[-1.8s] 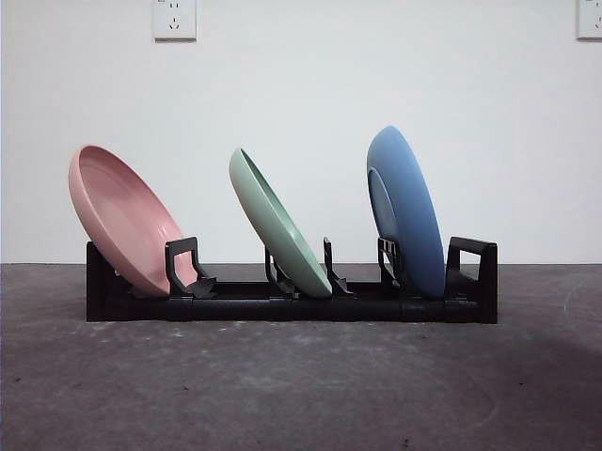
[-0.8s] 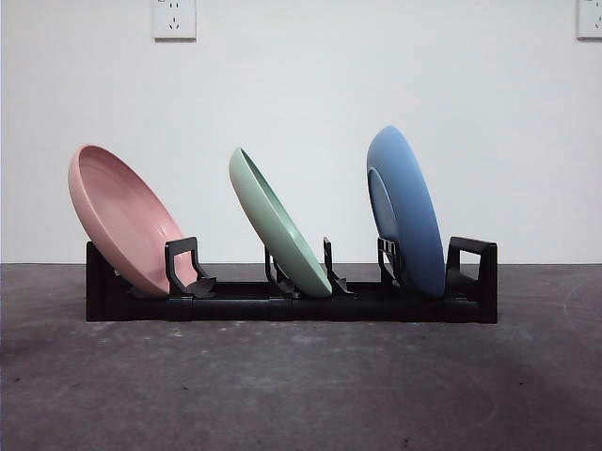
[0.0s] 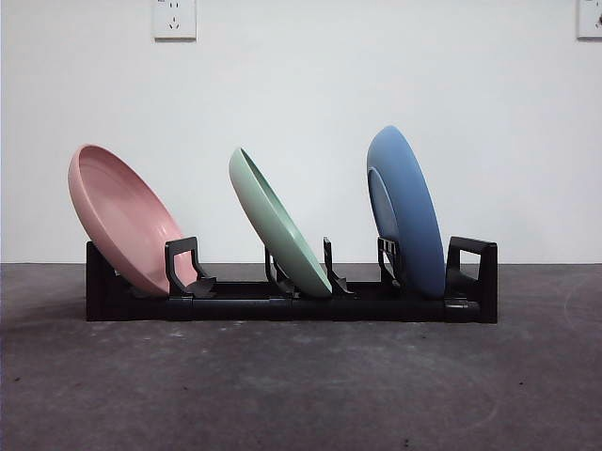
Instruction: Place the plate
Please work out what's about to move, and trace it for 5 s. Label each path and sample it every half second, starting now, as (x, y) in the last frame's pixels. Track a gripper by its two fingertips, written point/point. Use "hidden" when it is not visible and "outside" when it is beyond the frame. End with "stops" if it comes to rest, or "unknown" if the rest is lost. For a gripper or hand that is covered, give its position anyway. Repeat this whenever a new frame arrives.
blue plate: (407, 212) (407, 212) (407, 212) (407, 209) (399, 163) (409, 49) (463, 51) (410, 234) (372, 349) (361, 360) (361, 360)
right gripper: outside (490, 68)/(555, 117) (412, 62)/(452, 93) (364, 132)/(400, 141) (363, 90)/(383, 89) outside outside outside (322, 399)/(332, 375) (226, 326)/(263, 304) outside

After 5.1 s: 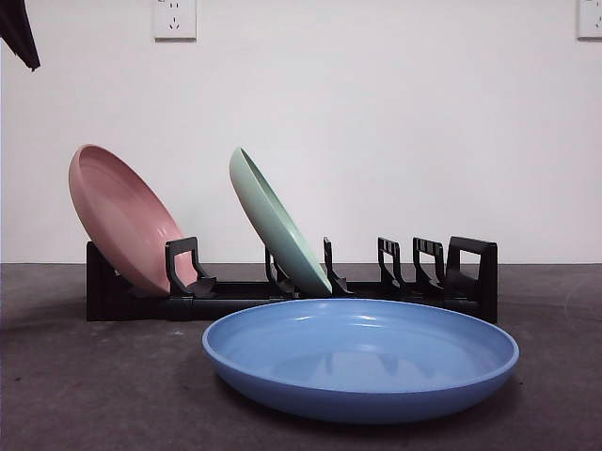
pink plate: (132, 221) (132, 221) (132, 221) (132, 221) (132, 221) (132, 221) (125, 215) (122, 186) (114, 154) (117, 141) (105, 74)
left gripper: (0, 99)/(37, 69) (21, 88)/(76, 60) (49, 96)/(114, 92) (79, 135)/(135, 146) (80, 147)/(120, 157) (91, 154)/(104, 160) (83, 151)/(89, 157) (86, 120)/(91, 126) (78, 88)/(83, 93) (73, 79)/(78, 85) outside
right gripper: outside (520, 69)/(554, 72) (516, 68)/(550, 72) (504, 65)/(537, 71) (504, 65)/(537, 71) (504, 65)/(538, 71) (506, 66)/(540, 73) (506, 67)/(540, 73) (506, 67)/(540, 73) (507, 68)/(542, 75) (508, 69)/(544, 77)

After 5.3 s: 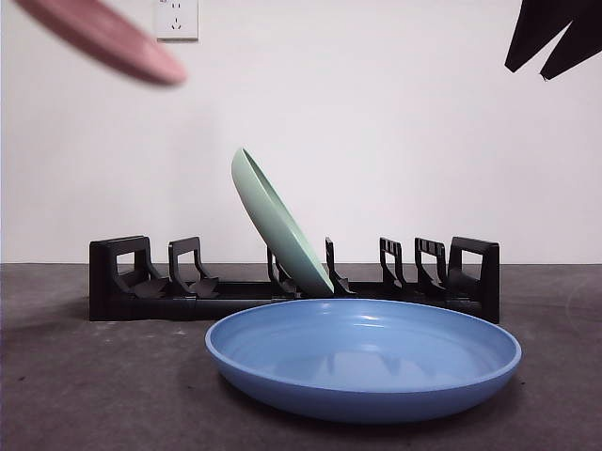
pink plate: (94, 24) (116, 11) (130, 40) (181, 117) (241, 219) (312, 274) (340, 317) (350, 333) (359, 343) stops
left gripper: outside outside outside outside (105, 209)/(126, 200) (172, 268)/(188, 261) (193, 298)/(208, 293) (195, 310)/(224, 299) (195, 320)/(240, 300) (169, 216)/(212, 200) outside
right gripper: (509, 70)/(545, 78) (509, 70)/(545, 78) (509, 70)/(545, 78) (509, 70)/(545, 78) (509, 70)/(545, 78) (509, 70)/(545, 78) (509, 70)/(545, 78) (510, 70)/(545, 79) (511, 71)/(546, 80) (474, 75)/(509, 88) (393, 86)/(427, 108)

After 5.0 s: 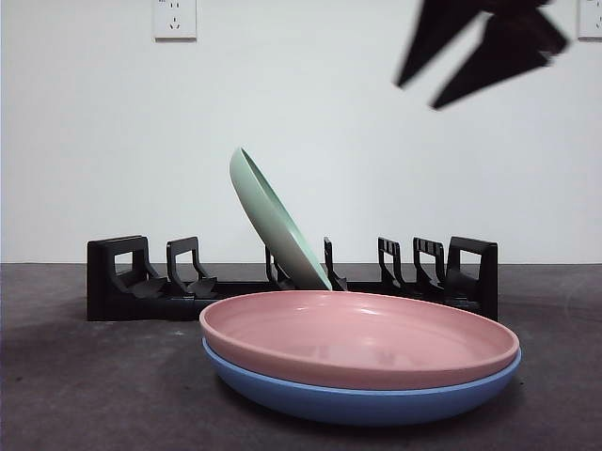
green plate: (278, 224) (278, 224) (278, 224) (277, 220) (273, 194) (285, 124) (336, 124) (368, 224) (367, 292) (363, 328) (363, 328)
right gripper: (399, 86)/(434, 108) (248, 80)/(279, 110) (220, 138)/(251, 163) (221, 144)/(240, 152) (226, 120)/(236, 121) (239, 40)/(249, 40) (272, 47)/(281, 42) (297, 165)/(306, 157) (304, 272)/(312, 263) (302, 284)/(322, 276) (311, 90)/(348, 98)

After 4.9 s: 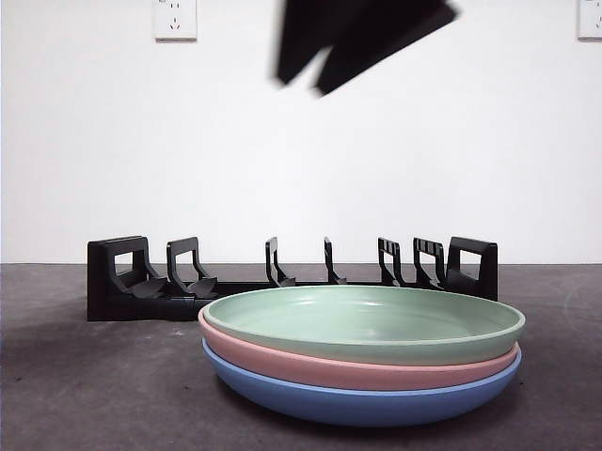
right gripper: (282, 83)/(321, 93) (484, 126)/(507, 122) (521, 120)/(530, 119) (522, 121)/(530, 119) (522, 121)/(529, 119) (519, 117)/(527, 116) (517, 109)/(525, 108) (523, 107)/(530, 106) outside outside outside

